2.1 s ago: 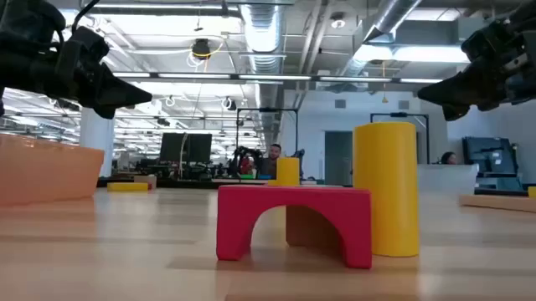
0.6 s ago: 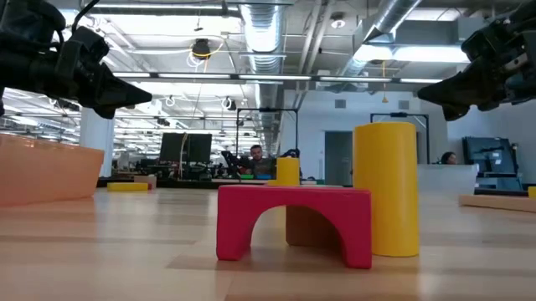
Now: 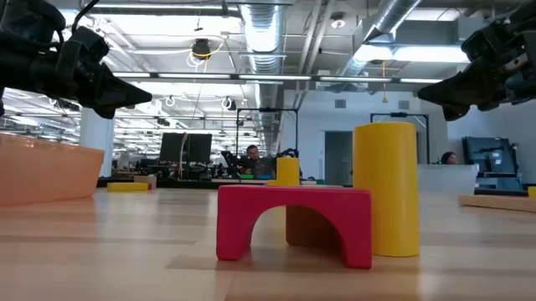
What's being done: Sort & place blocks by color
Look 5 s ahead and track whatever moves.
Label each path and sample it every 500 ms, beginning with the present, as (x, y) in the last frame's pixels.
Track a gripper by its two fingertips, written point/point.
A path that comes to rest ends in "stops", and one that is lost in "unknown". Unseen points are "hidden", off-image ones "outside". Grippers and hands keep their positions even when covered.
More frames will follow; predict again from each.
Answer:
notched wooden block: (145, 182) (145, 182) (145, 182) (145, 182) (145, 182) (145, 182) (145, 182) (145, 182) (151, 176) (218, 115) (131, 90)
robot's left gripper: (151, 101)/(151, 101) (155, 81)/(155, 80) (163, 54)/(163, 54) (177, 99)/(179, 99) (162, 141)/(168, 146) (151, 160)/(153, 165) (148, 177)/(152, 181) (142, 181)/(147, 183) (155, 174)/(157, 174) (223, 108)/(223, 105) (129, 83)/(128, 79)
robot's right gripper: (422, 98)/(419, 100) (422, 98)/(419, 100) (411, 80)/(410, 83) (409, 80)/(408, 84) (410, 85)/(409, 89) (411, 89)/(410, 94) (411, 89)/(410, 94) (410, 89)/(410, 94) (410, 89)/(410, 94) (410, 86)/(409, 90) (412, 53)/(410, 58)

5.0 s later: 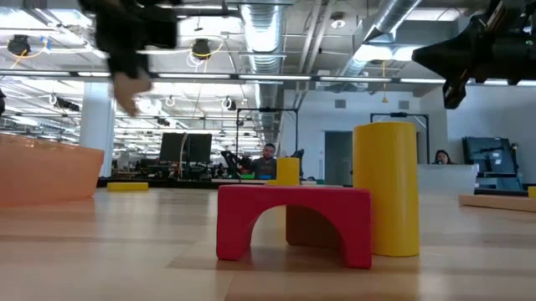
notched wooden block: (131, 90) (71, 120) hidden hidden hidden hidden hidden hidden hidden hidden hidden
robot's left gripper: (129, 83)/(128, 79) (67, 121)/(68, 118) (37, 141)/(41, 137) (40, 123)/(44, 105) (158, 68)/(152, 50) (226, 69)/(221, 58) (259, 99)/(255, 89) (279, 129)/(276, 124) (258, 123)/(270, 118) (266, 159)/(283, 153) (264, 186)/(280, 187)
robot's right gripper: (412, 53)/(410, 58) (394, 17)/(393, 21) (351, 18)/(351, 22) (323, 26)/(323, 29) (322, 14)/(322, 26) (369, 51)/(365, 70) (498, 133)/(506, 140) (497, 133)/(502, 140) (490, 132)/(493, 139) (462, 129)/(468, 137) (461, 128)/(467, 137)

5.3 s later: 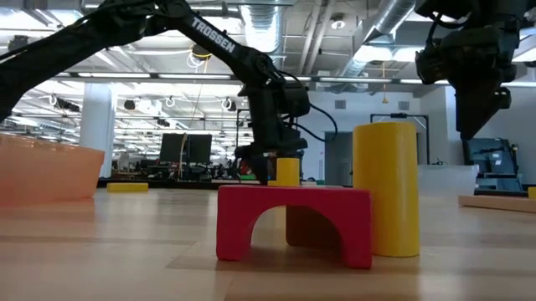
small yellow block: (279, 186) (280, 182) (311, 155) (370, 112) (388, 123) (407, 134) (413, 140) (416, 149) hidden hidden hidden
robot's left gripper: (264, 186)/(280, 187) (264, 186)/(272, 187) (308, 150)/(313, 146) (378, 115)/(383, 108) (406, 134)/(413, 130) (409, 138)/(416, 136) (408, 145)/(414, 143) (409, 137)/(418, 135) (403, 132)/(416, 128) (319, 130)/(326, 128) (244, 57)/(250, 51)
robot's right gripper: (461, 129)/(466, 137) (457, 129)/(463, 137) (455, 130)/(462, 137) (462, 84)/(468, 97) (432, 32)/(439, 51) (427, 34)/(435, 52) (418, 27)/(425, 45) (414, 25)/(420, 44) (411, 21)/(417, 40) (407, 33)/(411, 50) (385, 121)/(401, 129)

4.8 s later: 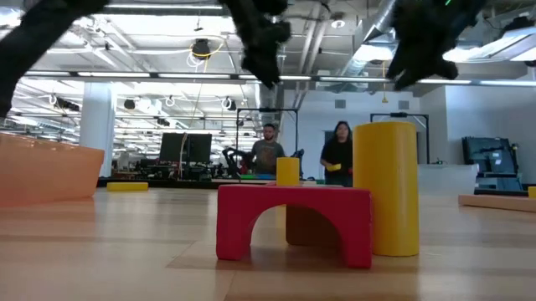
small yellow block: hidden hidden hidden hidden (402, 124) (422, 136) hidden hidden hidden hidden hidden
robot's left gripper: (268, 82)/(274, 78) (228, 50)/(235, 39) (217, 64)/(225, 53) (215, 66)/(224, 55) (198, 56)/(208, 48) (175, 47)/(185, 40) (155, 58)/(165, 53) (151, 106)/(163, 100) (166, 119)/(177, 113) (156, 141)/(169, 135) (150, 137)/(158, 126)
robot's right gripper: (386, 83)/(395, 94) (391, 155)/(410, 158) (395, 187)/(413, 186) (400, 180)/(406, 180) (412, 111)/(419, 111) (419, 151)/(435, 145) (399, 133)/(422, 131) (377, 91)/(397, 103) (391, 60)/(409, 82) (398, 50)/(414, 76) (391, 54)/(405, 76)

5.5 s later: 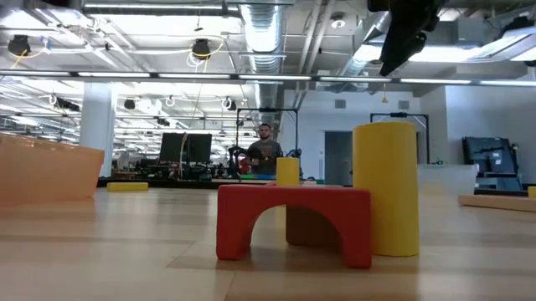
orange plastic bin: (47, 170) (47, 170) (47, 170) (47, 170) (47, 170) (47, 170) (47, 170) (47, 170) (49, 170) (54, 171) (59, 171)
robot's left gripper: outside outside outside outside outside outside (39, 147)/outside (18, 190)/outside (1, 213)/outside outside (64, 134)/(28, 127)
robot's right gripper: (382, 61)/(384, 75) (380, 51)/(390, 73) (391, 30)/(404, 61) (393, 30)/(406, 61) (391, 38)/(404, 64) (392, 38)/(403, 64) (392, 39)/(403, 64) (393, 40)/(403, 64) stops

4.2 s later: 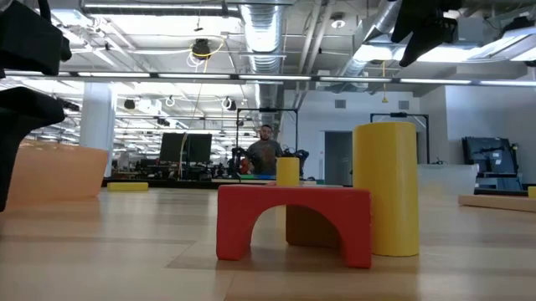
pale wooden cube: hidden (2, 171) (71, 95) (73, 101) hidden hidden hidden hidden hidden hidden hidden
robot's left gripper: outside outside (114, 93)/(104, 88) (80, 114)/(87, 113) (65, 129)/(83, 130) (131, 124)/(148, 112) (180, 105)/(194, 86) (183, 106)/(198, 87) stops
robot's right gripper: (396, 42)/(405, 66) (396, 42)/(405, 66) (396, 42)/(405, 66) (395, 41)/(404, 65) (396, 41)/(405, 65) (449, 78)/(465, 91) (497, 159)/(517, 156) (471, 185)/(496, 187) (480, 185)/(501, 187) (504, 184)/(514, 180) (509, 211)/(519, 205)

